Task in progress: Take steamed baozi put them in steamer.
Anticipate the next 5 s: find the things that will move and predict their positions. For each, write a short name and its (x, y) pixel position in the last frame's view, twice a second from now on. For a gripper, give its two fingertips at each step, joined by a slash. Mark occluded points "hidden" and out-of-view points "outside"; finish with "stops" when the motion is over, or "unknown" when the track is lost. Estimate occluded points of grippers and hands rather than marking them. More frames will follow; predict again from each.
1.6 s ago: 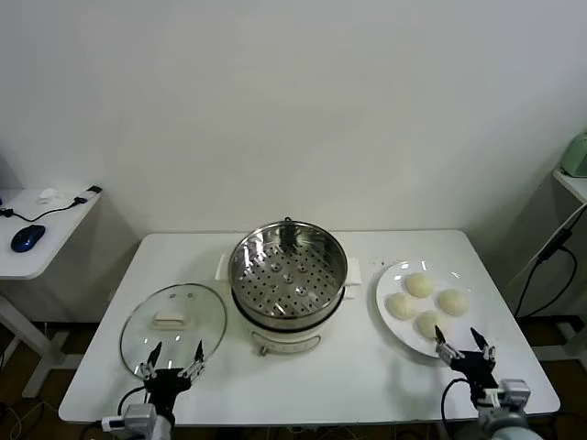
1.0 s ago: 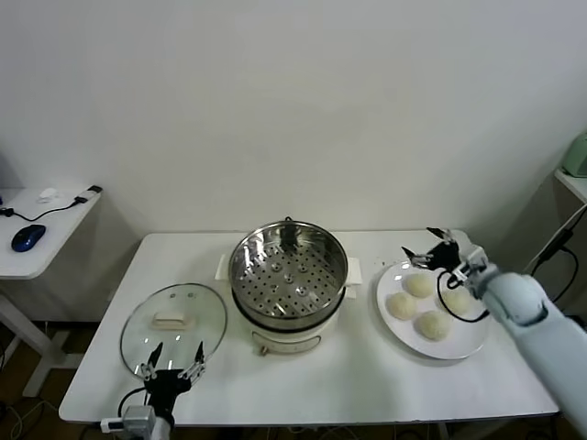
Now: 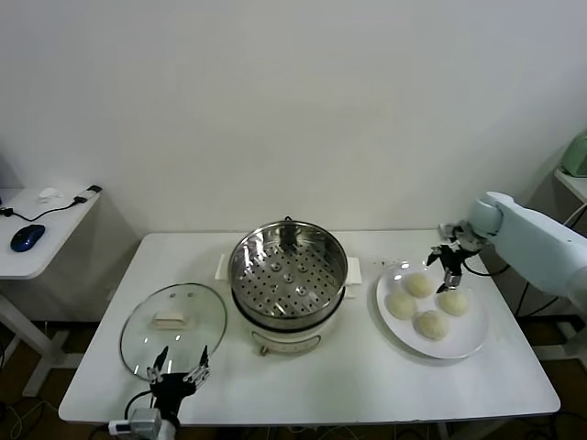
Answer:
white baozi: (419, 285) (417, 284) (408, 261) (363, 233) (310, 241) (300, 246) (291, 251) stops
white baozi: (401, 305) (401, 305) (401, 305) (401, 305) (401, 305) (401, 305) (401, 305) (401, 305) (401, 305) (401, 305) (368, 290)
robot's right gripper: (429, 267)/(437, 294) (419, 274)/(424, 296) (418, 263)/(423, 282) (340, 208)/(356, 228) (293, 246)/(318, 254) (280, 250)/(304, 255) (278, 242)/(309, 252) (365, 207)/(390, 232) (413, 269)/(424, 299) (406, 289)/(412, 318) (400, 294)/(403, 316)

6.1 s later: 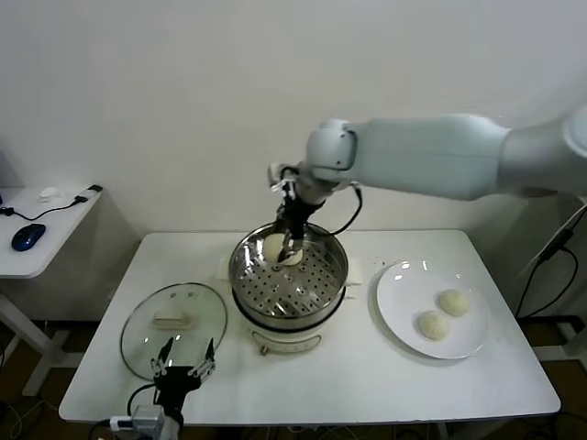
white baozi: (277, 247) (265, 269) (262, 274) stops
white baozi: (433, 324) (433, 324) (433, 324) (433, 324) (433, 324) (433, 324) (433, 319) (412, 310) (360, 304) (308, 298) (287, 296)
robot's right gripper: (277, 238)/(280, 265) (265, 258)/(268, 284) (263, 254)/(265, 285) (337, 231)/(346, 261) (426, 279)/(438, 311) (438, 304)/(447, 336) (433, 312)/(439, 339) (421, 271)/(430, 296) (325, 220)/(350, 240) (281, 278)/(311, 285) (271, 301)/(304, 306)

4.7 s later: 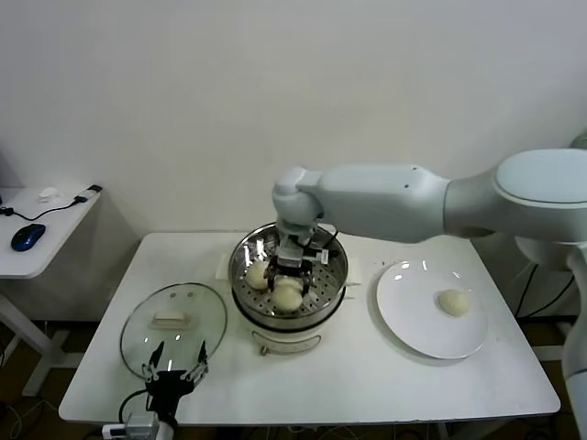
white baozi: (453, 302) (453, 302) (453, 302) (453, 302) (453, 302) (453, 302) (449, 298) (411, 236) (338, 241) (318, 267) (315, 274)
robot's right gripper: (275, 293)/(305, 299) (268, 295)/(304, 301) (324, 236)/(358, 252) (442, 249)/(462, 279) (458, 284)/(470, 314) (454, 289)/(463, 317) (451, 288)/(456, 309) (410, 227)/(417, 249) (334, 231)/(341, 256) (322, 257)/(327, 280) (317, 260)/(321, 288)

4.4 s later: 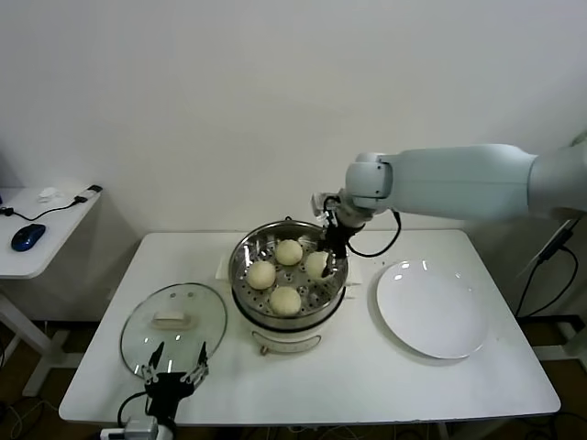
glass lid with white handle: (173, 332) (173, 332) (173, 332) (173, 332) (173, 332) (173, 332) (173, 332) (173, 332) (173, 332) (173, 332) (156, 323)
robot's left gripper: (162, 345)/(203, 344) (163, 344)/(203, 343) (157, 340)/(199, 339) (154, 323)/(196, 322) (149, 310)/(192, 312) (137, 309)/(177, 319) (151, 316)/(170, 334) (156, 306)/(166, 324) (157, 300)/(164, 318) (163, 305)/(166, 313) (154, 308)/(155, 310)
robot's right gripper: (322, 254)/(326, 278) (318, 262)/(322, 287) (315, 235)/(316, 266) (369, 171)/(350, 195) (418, 212)/(390, 226) (454, 295)/(422, 299) (458, 321)/(424, 322) (466, 333)/(430, 332) stops

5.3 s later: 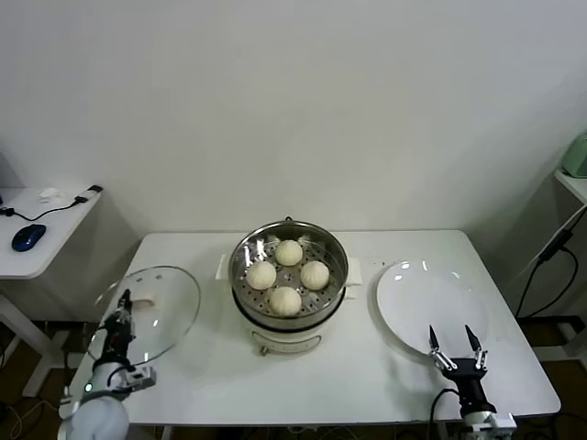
glass lid with white handle: (142, 316) (163, 279) (235, 269) (286, 263) (287, 267) stops
robot's left gripper: (128, 292)/(130, 294) (139, 253)/(141, 255) (215, 240)/(216, 242) (266, 234)/(267, 236) (277, 237)/(277, 240) (272, 241)/(273, 244) (272, 241)/(274, 251) (254, 239)/(269, 264) (183, 244)/(221, 260) (157, 293)/(194, 296) (149, 314)/(186, 314)

